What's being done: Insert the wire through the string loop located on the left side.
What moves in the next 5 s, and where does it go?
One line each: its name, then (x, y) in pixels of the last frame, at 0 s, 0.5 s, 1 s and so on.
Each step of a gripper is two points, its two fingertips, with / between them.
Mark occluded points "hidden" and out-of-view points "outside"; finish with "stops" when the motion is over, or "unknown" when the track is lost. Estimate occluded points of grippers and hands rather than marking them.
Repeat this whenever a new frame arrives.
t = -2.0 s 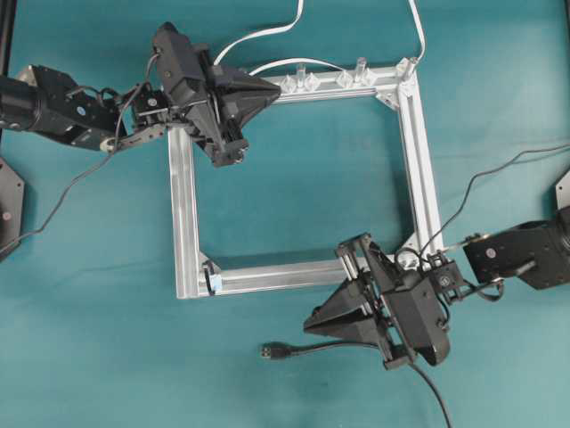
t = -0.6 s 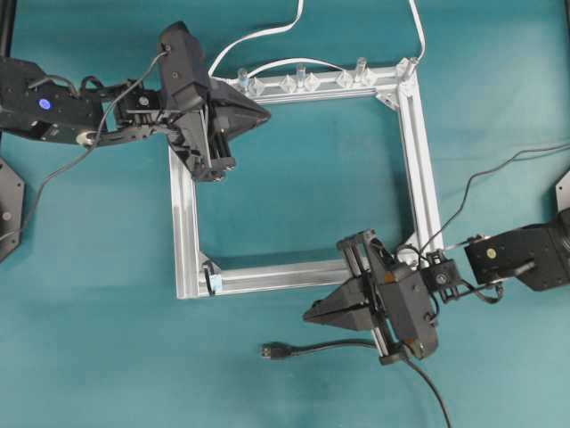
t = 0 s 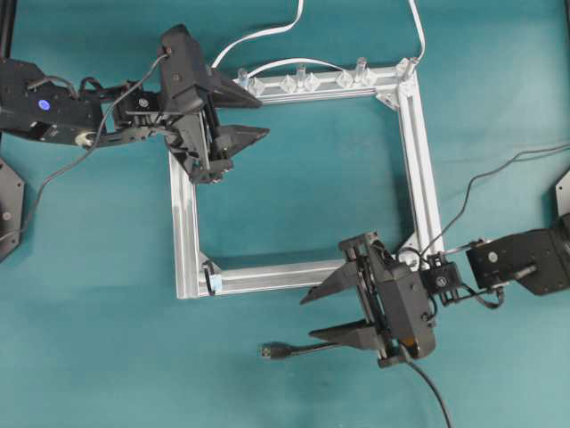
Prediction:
black USB cable: (370, 347) (370, 347) (370, 347) (370, 347) (370, 347) (369, 356) (368, 360) (367, 360) (379, 354) (381, 347) (380, 343)
robot's left gripper: (258, 97)/(271, 138) (254, 95)/(269, 147) (249, 100)/(262, 153) (237, 102)/(250, 155) (237, 103)/(251, 157) (238, 103)/(251, 157) (238, 107)/(251, 161) (239, 116)/(250, 170) (224, 131)/(233, 187) (211, 146)/(215, 204) (181, 150)/(184, 209)
robot's right gripper: (317, 343)/(304, 302) (314, 357)/(303, 316) (304, 359)/(296, 319) (301, 373)/(293, 334) (306, 377)/(297, 339) (306, 366)/(304, 357) (309, 369)/(308, 362) (308, 370)/(307, 363) (312, 363)/(311, 356) (308, 355)/(307, 348) (309, 352)/(307, 345)

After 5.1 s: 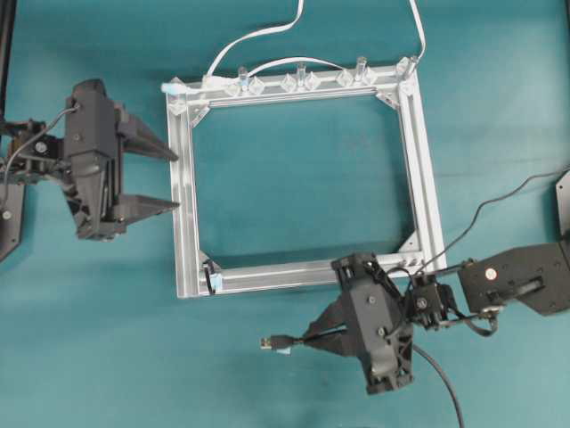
black USB cable: (380, 342) (388, 312) (394, 291) (395, 286) (395, 285) (395, 285) (395, 285) (390, 286) (378, 287) (366, 287) (355, 288)
robot's left gripper: (176, 153)/(178, 212) (165, 186)/(159, 245) (159, 210)/(149, 269) (156, 223)/(145, 282) (154, 231)/(141, 290) (154, 232)/(142, 290) (161, 240)/(150, 296) (165, 241)/(154, 298) stops
robot's right gripper: (308, 349)/(306, 341) (304, 313)/(303, 306) (300, 286)/(299, 278) (302, 279)/(300, 271) (301, 277)/(300, 270) (301, 277)/(300, 270) (301, 277)/(300, 270) (297, 277)/(296, 269) (279, 281)/(278, 273) (267, 283)/(266, 276) (254, 285)/(253, 278)

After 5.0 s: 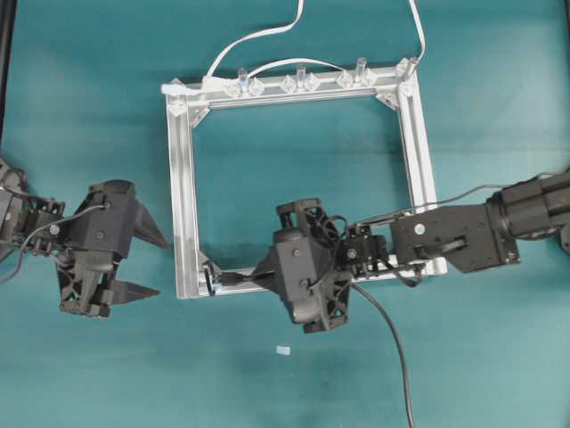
black USB cable: (355, 288) (344, 289) (339, 285) (333, 282) (328, 283) stops
robot's left gripper: (167, 241)/(155, 298) (168, 241)/(157, 298) (169, 242)/(158, 299) (169, 242)/(158, 299) (169, 242)/(158, 299) (169, 242)/(158, 299) (191, 247)/(180, 304) (201, 251)/(191, 307) (199, 270)/(196, 288) stops
robot's right gripper: (254, 285)/(253, 278) (239, 287)/(238, 280) (233, 281)/(232, 274) (221, 278)/(221, 271) (217, 279)/(216, 272) stops

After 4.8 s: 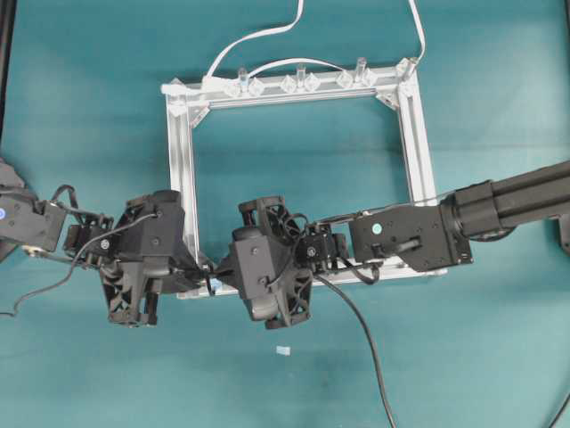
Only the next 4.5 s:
black USB cable: (328, 284) (327, 285) (322, 286) (324, 319) (328, 360) (328, 380) (325, 385) stops
robot's left gripper: (198, 270)/(196, 288) (198, 270)/(196, 287) (194, 269)/(192, 286) (159, 264)/(157, 282) (121, 280)/(119, 298) (107, 281)/(104, 299) (97, 276)/(94, 294) (95, 261)/(89, 308) (100, 262)/(92, 309) (112, 236)/(104, 286)
robot's right gripper: (217, 281)/(216, 274) (225, 306)/(218, 248) (226, 306)/(218, 248) (226, 306)/(218, 248) (226, 307)/(218, 248) (226, 307)/(218, 248) (226, 307)/(219, 249) (226, 307)/(218, 249) (226, 307)/(218, 248) (225, 300)/(218, 239)

